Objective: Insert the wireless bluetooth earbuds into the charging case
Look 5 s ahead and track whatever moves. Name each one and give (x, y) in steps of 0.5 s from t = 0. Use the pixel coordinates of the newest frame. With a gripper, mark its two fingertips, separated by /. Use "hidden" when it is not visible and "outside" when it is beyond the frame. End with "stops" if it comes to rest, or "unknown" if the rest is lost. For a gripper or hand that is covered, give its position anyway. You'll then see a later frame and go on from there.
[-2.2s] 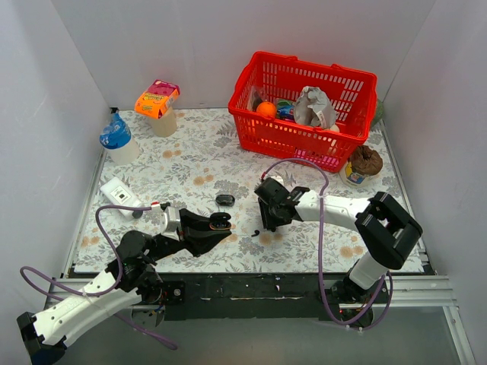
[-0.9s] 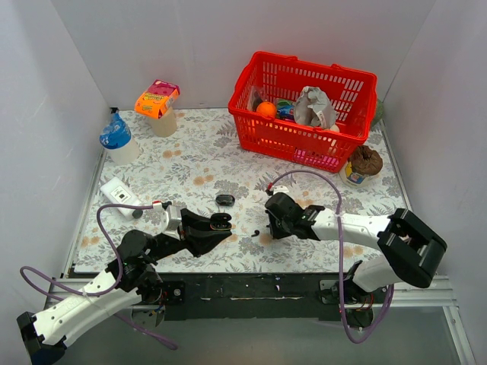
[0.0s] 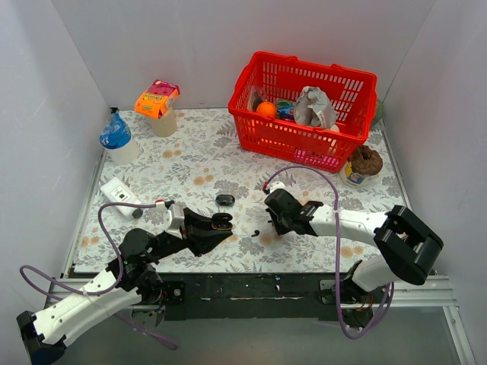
robot's right gripper: (279, 225)/(279, 225) (279, 223)/(279, 223) (276, 221)/(276, 221) (265, 212)/(265, 212) (269, 204)/(269, 204) (272, 228)/(272, 228) (270, 222)/(270, 222) (275, 219)/(275, 219) (256, 207)/(267, 201) (260, 219)/(272, 214) (261, 220)/(269, 217)

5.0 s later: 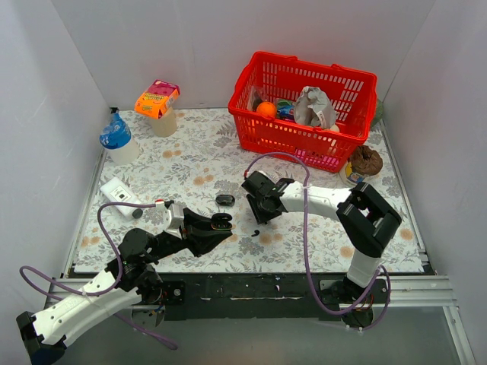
black open charging case: (221, 221) (221, 221) (222, 217) (223, 212) (233, 190) (248, 163) (255, 150) (258, 151) (261, 153) stops
robot's left gripper: (229, 223)/(232, 231) (229, 223)/(232, 231) (229, 223)/(232, 231) (230, 217)/(232, 225) (241, 183)/(246, 190) (261, 150)/(267, 157) (265, 147)/(270, 155) (268, 150)/(274, 157) (271, 152)/(276, 160) stops
robot's right gripper: (261, 220)/(269, 217) (261, 220)/(265, 218) (261, 219)/(265, 218) (258, 197)/(262, 195) (268, 161)/(272, 159) (270, 146)/(273, 143) (266, 150)/(269, 147) (261, 151)/(264, 149) (259, 152)/(261, 150) stops

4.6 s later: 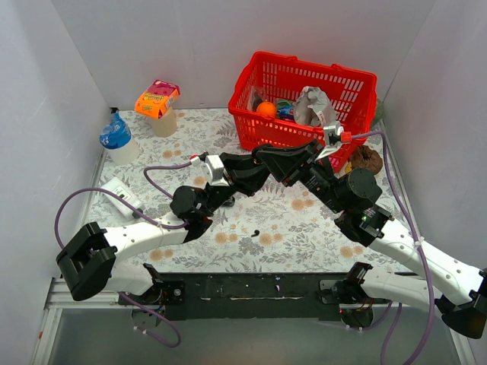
black open charging case: (262, 154) (263, 154) (263, 154) (263, 155) (263, 155) (263, 155) (264, 155) (264, 155) (262, 154) (251, 153) (230, 152)
black earbud: hidden hidden hidden hidden hidden hidden hidden hidden hidden (119, 48) (86, 154)
robot's left gripper: (272, 153)/(277, 161) (272, 154)/(278, 161) (272, 154)/(278, 161) (273, 154)/(278, 161) (273, 154)/(278, 161) (273, 154)/(278, 162) (273, 155)/(278, 162) (273, 155)/(278, 162) (270, 153)/(276, 159) (261, 154)/(267, 159) (233, 151)/(240, 156)
robot's right gripper: (259, 150)/(261, 148) (257, 152)/(260, 150) (259, 151)/(262, 149) (260, 151)/(263, 149) (261, 152)/(264, 150) (259, 152)/(262, 150) (261, 152)/(264, 150) (262, 153)/(265, 151) (264, 154)/(264, 154) (265, 157)/(265, 157) (274, 159)/(276, 158)

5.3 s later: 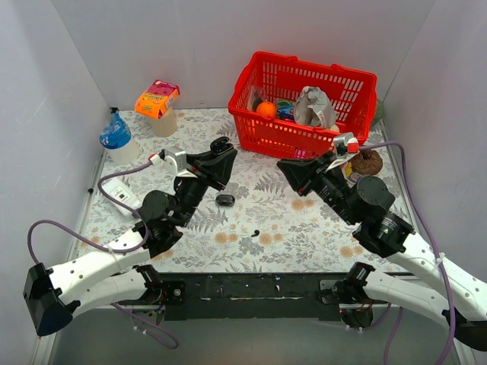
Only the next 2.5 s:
black open charging case: (221, 145) (224, 150) (219, 160) hidden (241, 195) (242, 195)
robot's left gripper: (229, 146)/(236, 149) (230, 152)/(237, 154) (226, 165)/(232, 164) (237, 188)/(243, 186) (237, 198)/(248, 195) (220, 190)/(243, 181)
robot's right gripper: (279, 160)/(281, 159) (281, 166)/(283, 165) (287, 184)/(290, 183) (288, 205)/(290, 204) (288, 208)/(291, 207) (290, 208)/(294, 207)

